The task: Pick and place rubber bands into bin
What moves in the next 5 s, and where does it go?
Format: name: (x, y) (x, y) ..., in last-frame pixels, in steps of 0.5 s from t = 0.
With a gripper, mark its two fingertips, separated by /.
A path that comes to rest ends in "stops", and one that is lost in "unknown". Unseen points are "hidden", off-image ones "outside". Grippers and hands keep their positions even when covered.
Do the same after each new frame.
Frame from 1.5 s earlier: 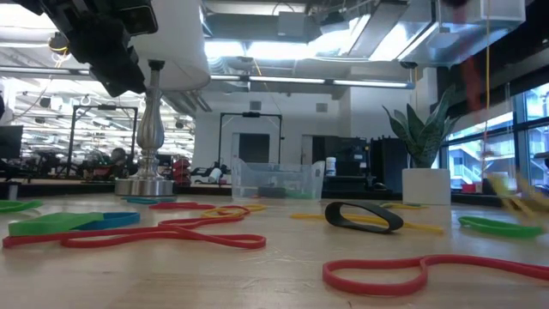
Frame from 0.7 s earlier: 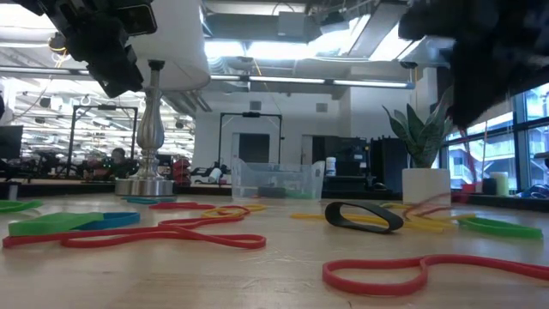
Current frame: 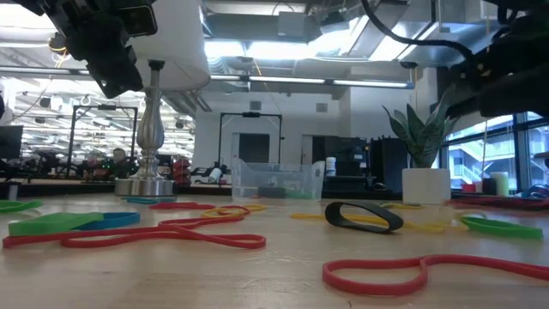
yellow rubber band: (437, 225) (483, 225) (529, 225) (529, 225) (529, 225) (529, 224) (529, 225) (529, 225) (529, 225) (528, 221) (514, 186)
red rubber band: (501, 203) hidden hidden hidden (536, 220) (538, 221) (531, 221) stops
robot's left gripper: (139, 90)/(139, 89) (138, 90)/(138, 89) (138, 90)/(138, 90) (138, 90)/(138, 89) (138, 90)/(138, 89) (138, 89)/(138, 89) (138, 89)/(138, 89) (138, 89)/(138, 89) (140, 88)/(140, 88) (145, 83)/(145, 82) (147, 82)/(147, 82)
robot's right gripper: outside outside outside outside (534, 210)/(544, 208) outside (544, 223)/(546, 223) (537, 209)/(540, 209) outside outside outside/(547, 227)

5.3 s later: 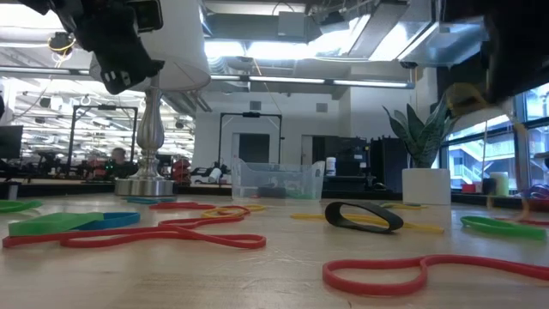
yellow rubber band: (493, 137) (451, 73) (363, 61) (278, 105) (254, 158) (250, 174) (256, 172) (256, 191) stops
red rubber band: (525, 221) (499, 221) stops
robot's left gripper: (153, 75)/(153, 75) (155, 78)/(155, 78) (134, 109)/(134, 109) (136, 114)/(136, 114) (132, 118)/(132, 118) (133, 118)/(133, 118) (134, 117)/(134, 117) (134, 117)/(134, 117) (135, 117)/(134, 117) (130, 115)/(130, 115) (151, 139)/(150, 138)
robot's right gripper: (494, 106)/(494, 106) (432, 14)/(432, 14) (339, 16)/(339, 16) (269, 67)/(269, 67) (251, 147)/(251, 147) (248, 155)/(255, 156) (255, 150)/(266, 153) (260, 151)/(268, 152) (275, 154)/(279, 154) (314, 100)/(315, 100) (412, 84)/(412, 84)

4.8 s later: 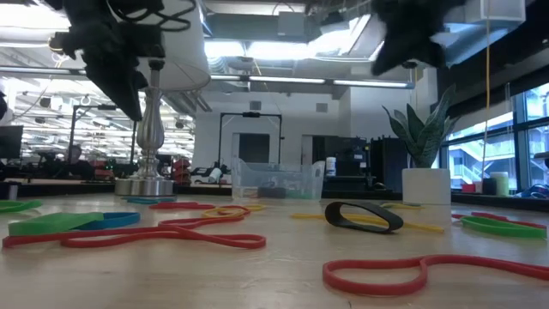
thin blue rubber band: (148, 200) (146, 199) (144, 198) (151, 179) (206, 114) (248, 117) (262, 160) (257, 176) (267, 184) stops
robot's left gripper: (138, 122)/(136, 121) (155, 169)/(155, 170) (123, 211)/(126, 213) (153, 162)/(153, 162) (227, 77)/(227, 77) (270, 90)/(270, 90) (259, 143)/(259, 143) (249, 167)/(250, 167) (251, 158)/(253, 160) (258, 100)/(262, 99) (224, 116)/(224, 116)
robot's right gripper: (373, 76)/(374, 76) (448, 101)/(448, 102) (465, 96)/(465, 97) (463, 89)/(463, 90) (453, 88)/(453, 89) (432, 83)/(433, 84) (410, 87)/(411, 89) (396, 90)/(397, 91) (398, 95)/(399, 96) (398, 95)/(399, 95) (392, 92)/(392, 92)

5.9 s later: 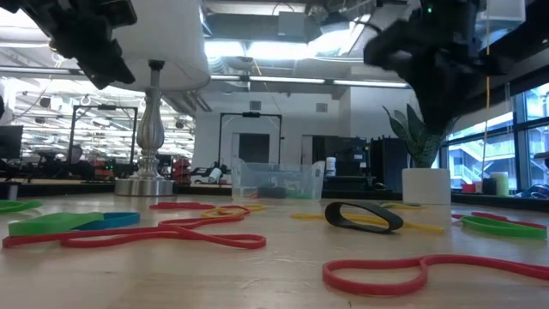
red rubber band: (499, 221) (499, 221) (508, 214) (520, 206) (418, 155) (317, 103) (281, 135) (264, 178) (262, 176) (260, 170) (252, 182)
robot's left gripper: (131, 82)/(131, 82) (111, 80)/(111, 80) (101, 82)/(101, 82) (101, 82)/(101, 82) (115, 87)/(115, 87) (138, 97)/(138, 97) (143, 102)/(143, 102) (147, 98)/(147, 98) (147, 98)/(147, 98) (137, 95)/(137, 94) (126, 88)/(126, 88)
robot's right gripper: (432, 136)/(439, 137) (444, 194)/(495, 191) (487, 242)/outside (518, 210)/(521, 210) (374, 106)/(374, 106) (296, 86)/(296, 86) (262, 130)/(262, 130) (254, 177)/(255, 177) (253, 171)/(261, 174) (255, 165)/(265, 167) (250, 162)/(256, 163)

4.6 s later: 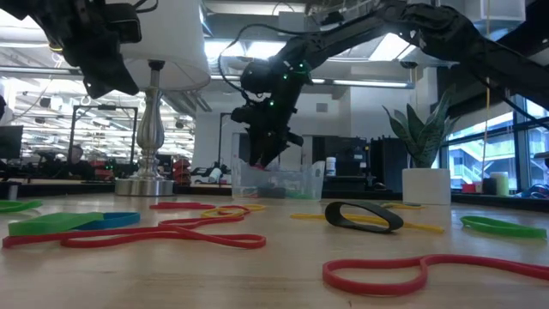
red rubber band: (260, 169) (249, 191) stops
wide light green rubber band: (56, 223) (56, 223) (56, 223) (56, 223) (56, 223) (56, 223) (54, 224) (50, 224) (47, 225) (160, 149) (257, 95)
robot's left gripper: (135, 93)/(135, 93) (125, 88)/(124, 88) (124, 89)/(124, 89) (120, 85)/(120, 85) (145, 102)/(145, 102) (163, 112)/(163, 112) (113, 182)/(102, 182) (102, 214)/(95, 216) (74, 243)/(68, 245) (161, 119)/(161, 119) (264, 86)/(264, 86)
robot's right gripper: (251, 164)/(260, 167) (252, 163)/(258, 164) (265, 128)/(266, 128) (291, 87)/(291, 88) (399, 84)/(399, 85) (466, 106)/(466, 106) (462, 97)/(461, 98) (460, 94)/(460, 95) (460, 94)/(459, 94) (459, 94)/(458, 95) (455, 103)/(455, 103)

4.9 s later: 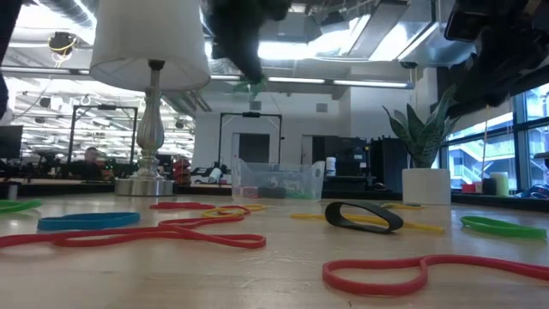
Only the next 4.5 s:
wide light green rubber band: (250, 88) (283, 125) (301, 161) (292, 186) stops
robot's left gripper: (256, 84)/(256, 84) (294, 106)/(294, 106) (285, 158)/(285, 158) (255, 163)/(256, 164) (248, 154)/(253, 158) (276, 115)/(284, 113) (303, 98)/(303, 98) (261, 113)/(261, 113) (155, 108)/(154, 107) (118, 103)/(118, 103)
robot's right gripper: (458, 99)/(457, 100) (429, 109)/(430, 109) (417, 108)/(418, 109) (415, 111)/(416, 111) (416, 111)/(416, 112) (420, 115)/(420, 116) (420, 115)/(420, 116) (393, 85)/(393, 86) (381, 96)/(381, 96) (485, 119)/(473, 132)

